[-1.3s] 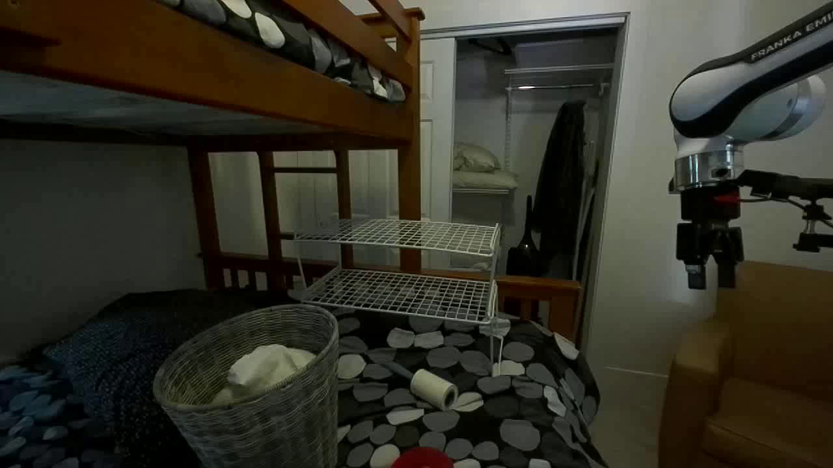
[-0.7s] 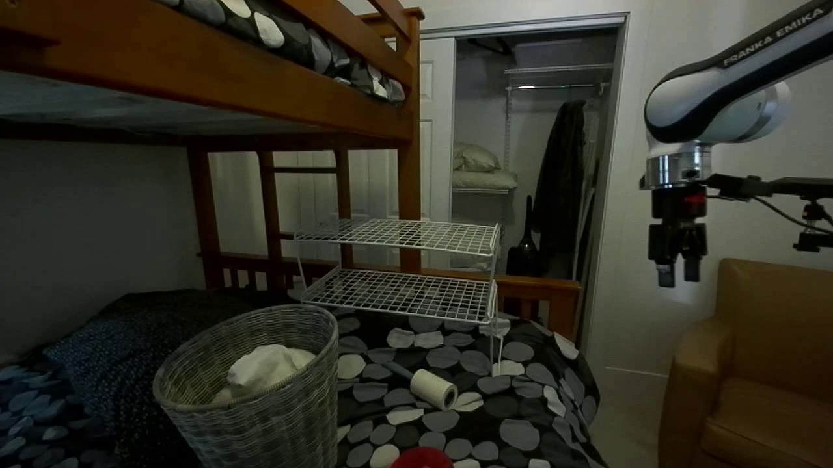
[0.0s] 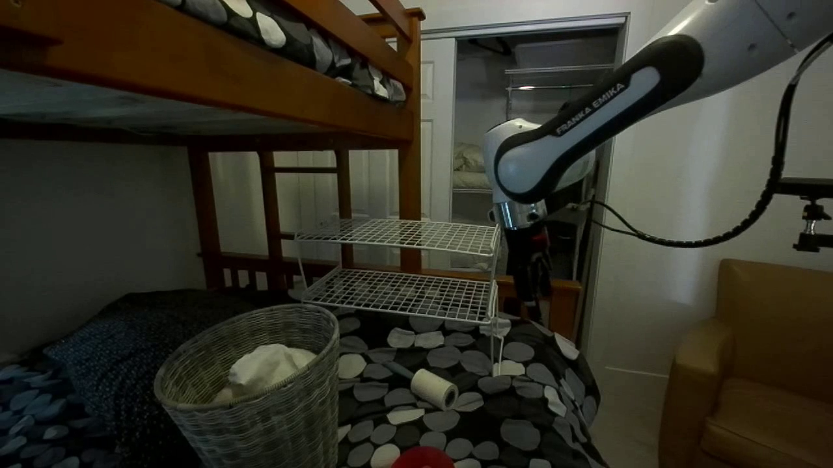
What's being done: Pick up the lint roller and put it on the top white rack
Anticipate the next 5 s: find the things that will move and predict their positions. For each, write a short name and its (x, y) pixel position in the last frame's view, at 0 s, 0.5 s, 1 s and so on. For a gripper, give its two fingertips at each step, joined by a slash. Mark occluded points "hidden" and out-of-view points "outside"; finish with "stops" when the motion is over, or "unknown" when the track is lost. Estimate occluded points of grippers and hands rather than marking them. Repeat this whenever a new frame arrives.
white lint roller: (426, 385) (426, 385) (426, 385) (426, 385) (426, 385) (425, 385) (411, 368) (414, 312) (418, 255) (441, 212) (475, 190)
gripper: (547, 295)/(537, 316) (513, 302)/(500, 322) (457, 325)/(441, 351) (448, 340)/(429, 365) (444, 370)/(418, 385) (434, 384)/(416, 395) (408, 365)/(395, 379) (386, 304)/(375, 320) (428, 232)/(414, 243) (454, 209)/(436, 212) (472, 200)/(453, 198)

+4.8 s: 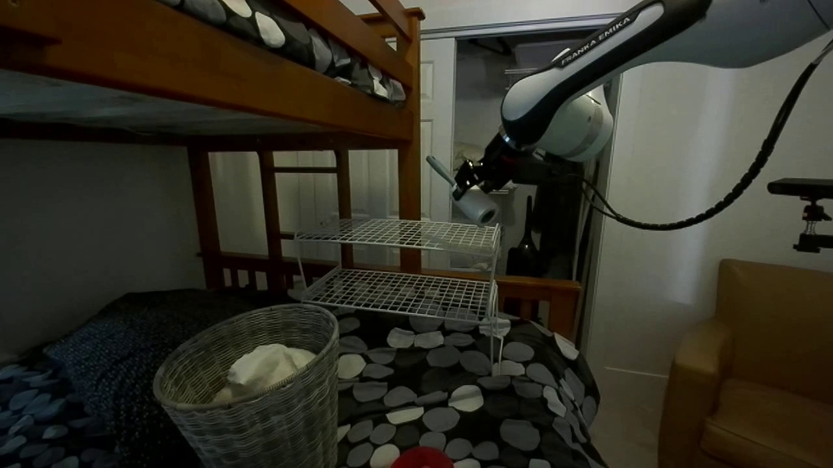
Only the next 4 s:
white lint roller: (467, 196) (487, 183) (508, 177) (502, 197) (485, 211) (474, 206) (480, 212) (478, 225) (480, 227)
gripper: (474, 199)/(456, 199) (500, 183)/(481, 176) (514, 182)/(494, 172) (509, 208)/(489, 197) (490, 222)/(471, 211) (484, 216)/(463, 209) (490, 221)/(469, 215) (491, 227)/(466, 222) (498, 200)/(467, 194)

